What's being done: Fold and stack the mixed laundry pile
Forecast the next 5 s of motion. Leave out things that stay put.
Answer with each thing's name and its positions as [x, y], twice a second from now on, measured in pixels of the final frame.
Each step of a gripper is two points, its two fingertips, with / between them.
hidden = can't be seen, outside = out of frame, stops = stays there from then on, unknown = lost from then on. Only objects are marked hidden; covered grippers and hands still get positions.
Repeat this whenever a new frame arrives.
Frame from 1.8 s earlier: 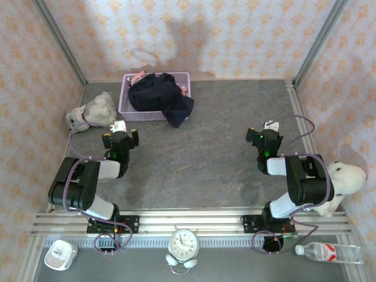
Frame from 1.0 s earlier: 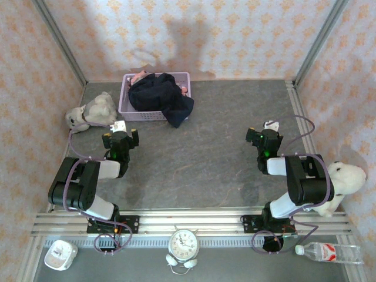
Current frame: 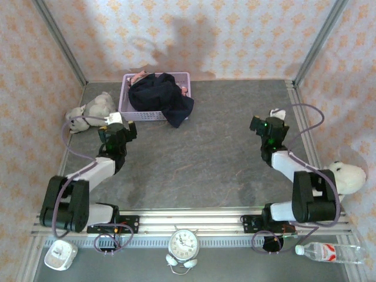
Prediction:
navy blue T-shirt: [161, 97] [161, 97] [161, 97] [186, 93] [220, 102] [258, 140] [251, 140] stops
lavender plastic basket: [155, 97] [155, 97] [155, 97] [155, 97] [155, 97] [155, 97] [155, 97] [155, 97] [173, 93] [220, 100] [272, 109]
pink patterned garment: [156, 92] [156, 92] [156, 92] [156, 92] [156, 92] [156, 92] [156, 92] [156, 92] [174, 88] [220, 94] [272, 103]
robot's left gripper: [107, 127]/[128, 123] [113, 98]/[135, 90] [153, 92]/[161, 88] [168, 71]/[168, 71] [232, 65]/[232, 65] [225, 107]/[228, 106] [150, 113]/[165, 107] [135, 120]/[149, 112] [136, 121]/[149, 112] [137, 121]/[150, 112] [146, 125]/[158, 117]
robot's right gripper: [259, 119]/[279, 124] [261, 91]/[281, 101] [254, 99]/[272, 110] [261, 98]/[280, 109] [275, 98]/[294, 112] [262, 113]/[279, 125] [211, 109]/[226, 115] [185, 106]/[191, 109] [201, 100]/[201, 100] [274, 105]/[274, 105] [301, 136]/[301, 136]

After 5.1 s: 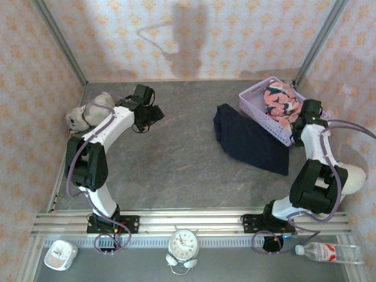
navy blue T-shirt: [251, 140] [251, 140] [251, 140] [251, 140] [193, 95] [182, 115] [183, 123] [182, 122] [181, 121] [182, 108] [180, 98]
lavender plastic basket: [282, 110] [281, 99] stops
pink patterned garment: [283, 105] [283, 96] stops
robot's left gripper: [147, 125]/[159, 117] [149, 125]/[161, 117] [150, 125]/[162, 117] [146, 135]/[158, 125] [134, 125]/[146, 114] [129, 129]/[141, 117] [135, 138]/[146, 129] [155, 136]/[155, 136] [153, 120]/[153, 120] [146, 105]/[146, 105] [121, 41]/[121, 41]
robot's right gripper: [301, 137]/[301, 137] [281, 116]/[282, 127] [233, 108]/[248, 119] [227, 120]/[227, 120] [211, 69]/[211, 69] [230, 127]/[241, 132] [195, 140]/[207, 141] [200, 150]/[203, 149] [196, 151]/[203, 151] [208, 121]/[208, 121] [211, 64]/[211, 64]

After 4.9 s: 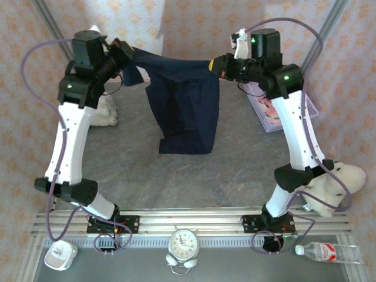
navy blue T-shirt: [182, 97] [170, 101] [157, 106] [189, 131] [204, 143] [204, 142] [203, 139] [198, 134] [183, 125] [176, 117] [183, 123]
robot's left gripper: [127, 48]/[128, 48] [60, 15]/[60, 15] [135, 25]/[135, 25] [160, 93]/[177, 83] [142, 149]/[158, 142] [149, 158]/[149, 158] [146, 133]/[146, 133] [145, 132]/[145, 132] [126, 91]/[126, 91] [118, 63]/[118, 63] [131, 92]/[148, 82]
robot's right gripper: [211, 67]/[211, 67] [190, 68]/[190, 68] [219, 75]/[220, 75] [240, 103]/[250, 112] [224, 153]/[236, 156] [228, 166]/[228, 166] [218, 156]/[229, 158] [213, 168]/[215, 168] [244, 125]/[244, 125] [255, 119]/[255, 119] [261, 122]/[261, 122]

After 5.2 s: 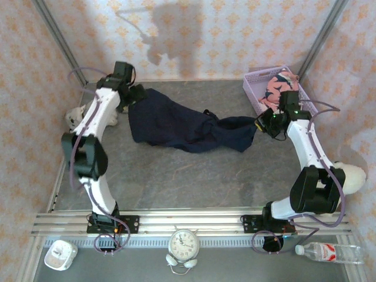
navy blue T-shirt: [183, 123] [184, 125] [189, 126] [181, 119] [181, 122] [181, 122] [181, 122] [181, 122] [181, 122] [181, 121] [181, 100]
robot's left gripper: [125, 106]/[142, 96] [135, 139]/[142, 135] [133, 110]/[133, 110] [139, 104]/[152, 99] [132, 110]/[142, 106] [137, 129]/[144, 126] [138, 125]/[138, 125] [135, 123]/[138, 121] [133, 130]/[138, 128] [137, 126]/[137, 126] [136, 116]/[136, 116]
robot's right gripper: [258, 124]/[258, 124] [251, 130]/[251, 130] [257, 124]/[257, 124] stops

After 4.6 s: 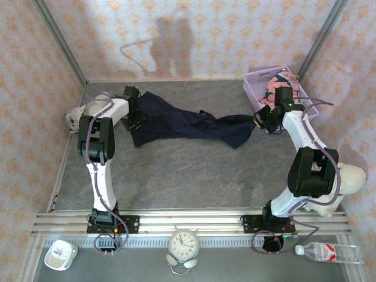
navy blue T-shirt: [181, 121] [182, 94] [182, 68] [186, 97] [185, 72] [184, 47] [188, 73] [181, 122] [181, 124] [182, 127] [186, 131]
robot's left gripper: [137, 126]/[137, 126] [137, 105]/[137, 105] [107, 20]/[107, 20] [107, 85]/[107, 85] [120, 84]/[120, 84] [97, 14]/[97, 14] [100, 70]/[100, 70] [114, 156]/[123, 140] [134, 147]/[143, 136] [129, 158]/[141, 148] [117, 155]/[134, 144]
robot's right gripper: [257, 122]/[257, 122] [257, 120]/[257, 120] [286, 22]/[286, 22] [271, 97]/[271, 97] [254, 83]/[254, 84] outside [250, 60]/[250, 60] [251, 141]/[261, 155] [229, 135]/[239, 142] [235, 147]/[250, 155] [245, 161]/[261, 167]

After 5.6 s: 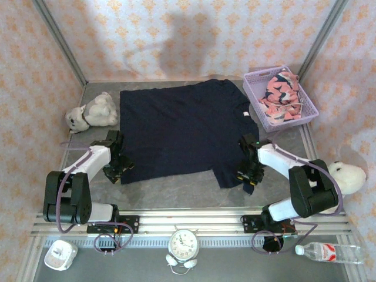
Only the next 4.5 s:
navy blue T-shirt: [187, 132] [186, 126] [185, 120] [184, 116] [184, 116] [184, 116] [184, 116] [185, 117] [185, 122] [184, 130]
robot's left gripper: [118, 178]/[129, 169] [126, 178]/[128, 176] [123, 154]/[123, 154] [118, 137]/[124, 130] [126, 140]/[134, 133] [130, 149]/[135, 145] [127, 147]/[133, 143] [141, 140]/[149, 135] [138, 154]/[146, 149] [137, 157]/[146, 151]
robot's right gripper: [243, 179]/[251, 182] [245, 178]/[245, 178] [247, 148]/[247, 148] [230, 104]/[240, 108] [243, 127]/[253, 130] [248, 131]/[250, 133] [253, 130]/[258, 132] [235, 128]/[244, 130] [237, 148]/[245, 151] [220, 152]/[229, 154]

